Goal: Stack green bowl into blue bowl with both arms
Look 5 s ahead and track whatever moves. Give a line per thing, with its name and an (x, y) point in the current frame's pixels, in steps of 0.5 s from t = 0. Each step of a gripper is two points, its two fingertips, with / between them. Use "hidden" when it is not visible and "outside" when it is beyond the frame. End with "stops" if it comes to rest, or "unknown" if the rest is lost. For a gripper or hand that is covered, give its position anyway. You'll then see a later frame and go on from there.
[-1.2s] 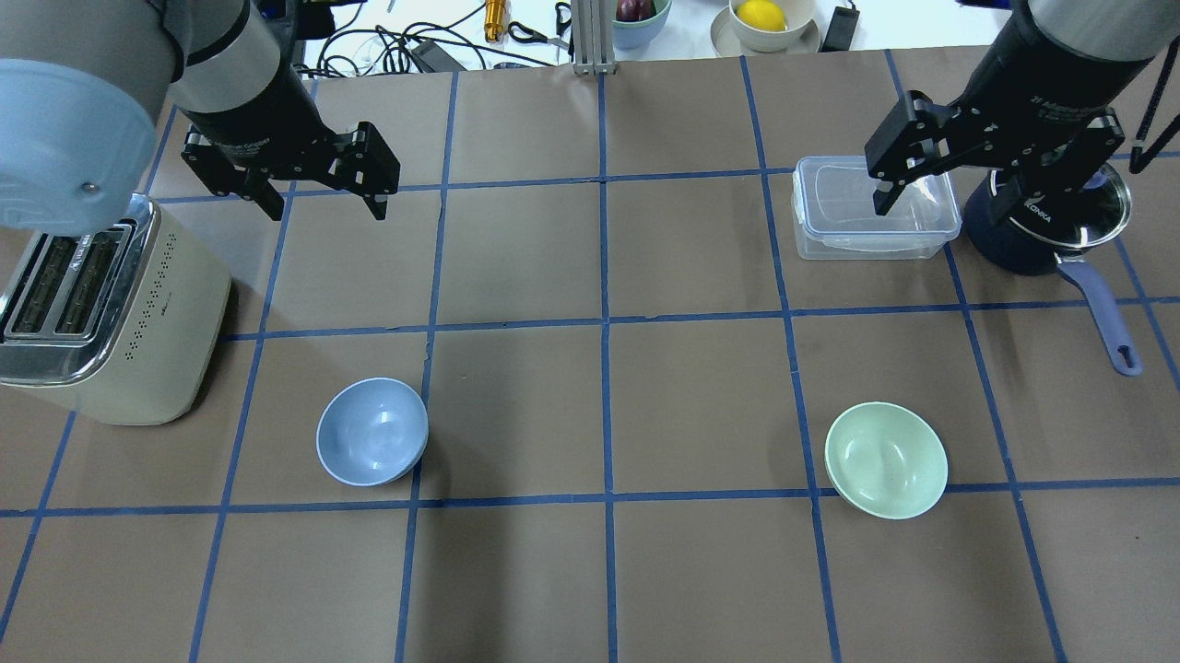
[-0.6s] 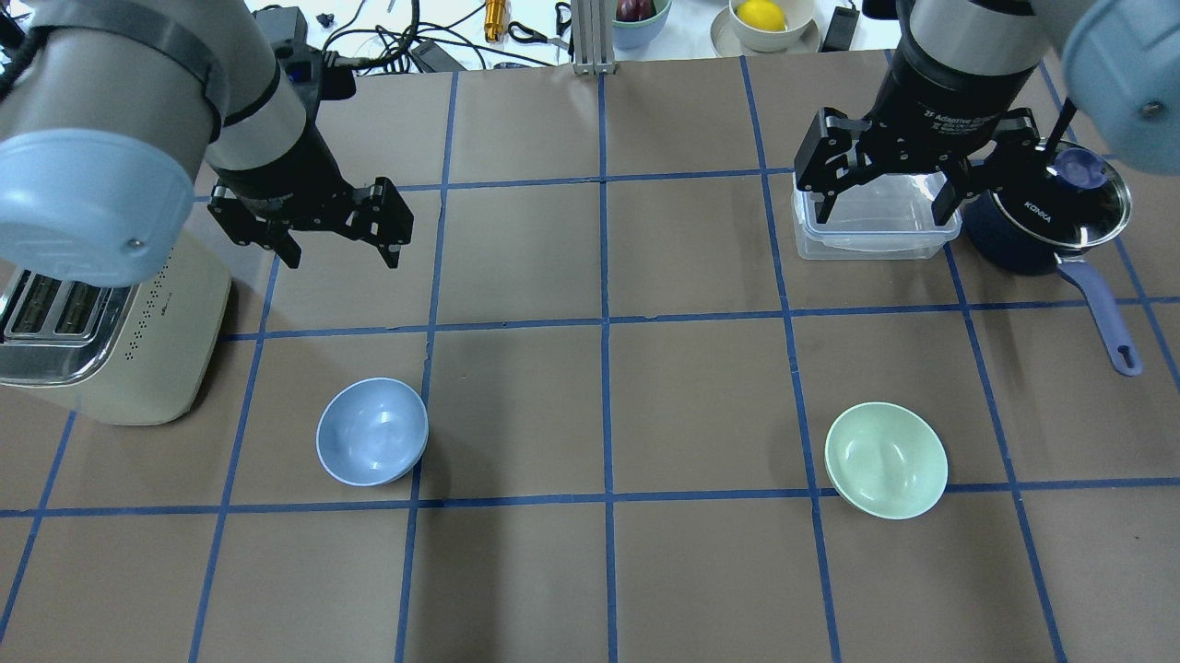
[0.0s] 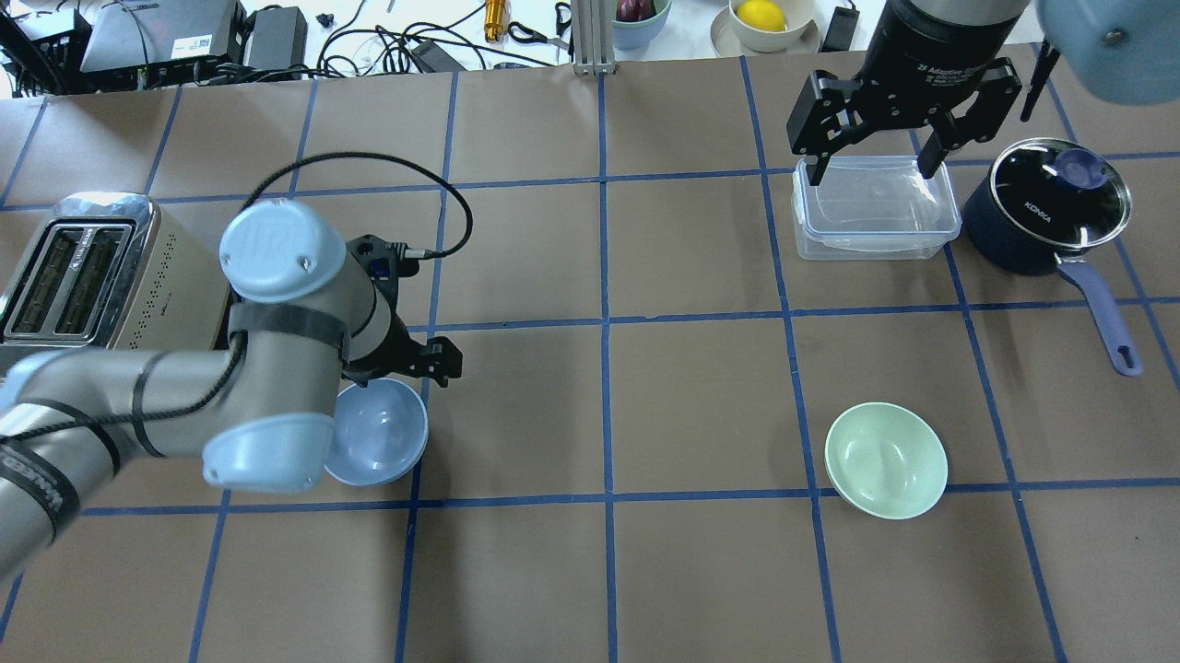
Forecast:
blue bowl: (372, 431) (372, 431) (372, 431) (439, 403) (523, 368) hidden (592, 370) stops
green bowl: (885, 460) (885, 460) (885, 460) (885, 460) (885, 460) (885, 460) (890, 450) (821, 378) (747, 302) (633, 324) (600, 339)
robot's left gripper: (367, 376)/(440, 376) (390, 450)/(456, 449) (412, 430)/(440, 430) (464, 383)/(467, 383) (575, 351)/(579, 351) (622, 360)/(625, 359) (619, 326)/(660, 323) (522, 248)/(599, 250) (359, 204)/(444, 206) (262, 210)/(359, 210) (243, 212)/(343, 213)
robot's right gripper: (815, 178)/(918, 173) (823, 191)/(921, 178) (872, 211)/(965, 195) (907, 302)/(989, 289) (899, 403)/(973, 395) (913, 451)/(960, 446) (938, 445)/(941, 445) (925, 379)/(928, 379) (801, 313)/(804, 313) (684, 335)/(687, 336) (654, 353)/(658, 354)

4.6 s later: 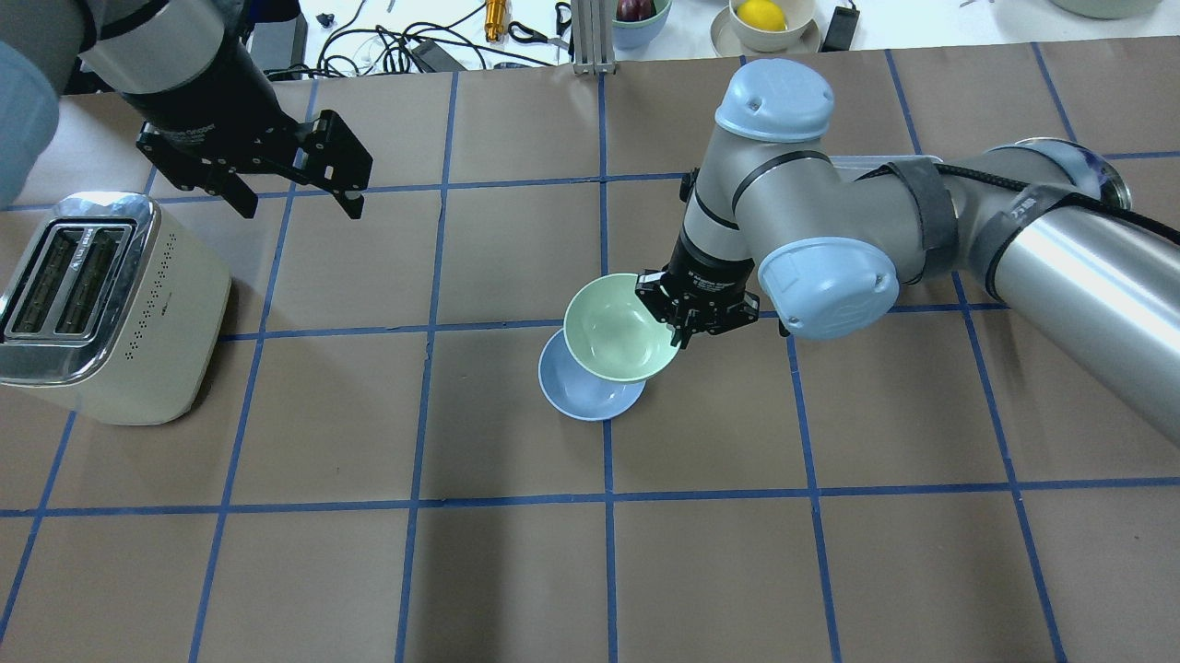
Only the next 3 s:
green bowl: (621, 326) (598, 341) (592, 365) stops
robot's left gripper: (259, 211)/(356, 211) (243, 212)/(343, 213) (235, 208)/(337, 208) stops
robot's right gripper: (679, 339)/(682, 339) (653, 354)/(656, 354) (643, 352)/(657, 354) (646, 290)/(716, 299) (696, 211)/(789, 207) (808, 182)/(911, 176) (815, 194)/(917, 184)

